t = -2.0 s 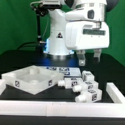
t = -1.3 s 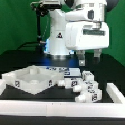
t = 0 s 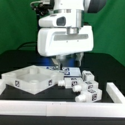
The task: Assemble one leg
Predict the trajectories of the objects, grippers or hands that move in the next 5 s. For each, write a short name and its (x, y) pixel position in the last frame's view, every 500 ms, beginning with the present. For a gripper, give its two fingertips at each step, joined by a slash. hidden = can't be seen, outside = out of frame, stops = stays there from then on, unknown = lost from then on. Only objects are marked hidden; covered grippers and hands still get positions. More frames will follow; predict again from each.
white threaded table leg: (71, 83) (71, 83) (71, 83) (71, 83) (71, 83) (71, 82) (72, 81) (68, 65) (66, 64) (55, 62) (52, 64)
gripper: (60, 68)/(75, 65) (62, 73)/(75, 70) (64, 74)/(75, 71) (70, 77)/(77, 73) (71, 82)/(77, 77) (71, 85)/(76, 81) (72, 84)/(75, 82) (70, 68)/(72, 67) (66, 66)/(69, 65) (53, 64)/(56, 63) (50, 65)/(53, 64)

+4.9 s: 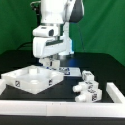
white threaded table leg: (50, 62) (59, 70) (60, 71) stops
gripper: (49, 65)/(53, 64) (59, 72)/(62, 70) (60, 73)/(63, 71) (59, 72)/(65, 69) (68, 60)/(76, 57) (68, 63)/(75, 60) (83, 73)/(87, 69) (80, 74)/(84, 70) (84, 87)/(87, 81) (85, 86)/(89, 81) (82, 86)/(86, 81)

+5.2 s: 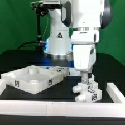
white threaded table leg: (86, 87) (86, 87) (86, 87) (86, 87) (86, 87) (84, 86) (82, 82) (90, 76) (97, 69) (102, 68) (103, 71)
gripper: (84, 83)/(88, 79) (84, 82)/(85, 78) (90, 83)/(88, 79) (91, 86)/(90, 81) (87, 88)/(87, 83) (86, 88)/(86, 85) (86, 85)/(86, 83) (87, 66)/(89, 65) (88, 66)/(90, 65) (105, 69)/(107, 68) (105, 73)/(107, 71)

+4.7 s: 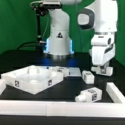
white threaded table leg: (90, 96) (90, 96) (90, 96) (90, 96) (90, 96) (90, 96) (90, 96) (90, 96) (89, 95) (87, 92) (85, 75)
gripper: (104, 72)/(106, 70) (105, 73)/(107, 71) (100, 66)/(103, 63) (95, 64)/(98, 61) (101, 66)/(99, 63) (101, 69)/(99, 65) (101, 84)/(95, 77) (101, 86)/(94, 79) (92, 98)/(86, 89) (88, 98)/(85, 92) (86, 81)/(84, 78)

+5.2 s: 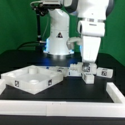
white threaded table leg: (84, 68) (86, 67) (98, 65) (106, 74) (108, 79) (107, 79) stops
gripper: (85, 70)/(84, 67) (86, 69)/(86, 67) (99, 69)/(101, 67) (108, 76)/(110, 74) (107, 80)/(109, 78) (105, 79)/(108, 74) (85, 64)/(89, 59) (81, 64)/(85, 59) (52, 63)/(60, 58) (49, 63)/(58, 58) (35, 66)/(47, 62)

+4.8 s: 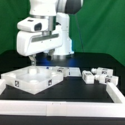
white square tabletop: (33, 79) (33, 79) (33, 79) (33, 79) (33, 79) (33, 79) (30, 80) (35, 80) (44, 80) (53, 81) (62, 85)
gripper: (35, 64)/(47, 60) (37, 70)/(48, 65) (38, 74)/(49, 70) (38, 74)/(49, 69) (41, 73)/(51, 68) (41, 77)/(51, 72) (45, 75)/(47, 74) (49, 74)/(50, 73) (65, 70)/(66, 69) (70, 72)/(71, 71) (70, 75)/(70, 74)

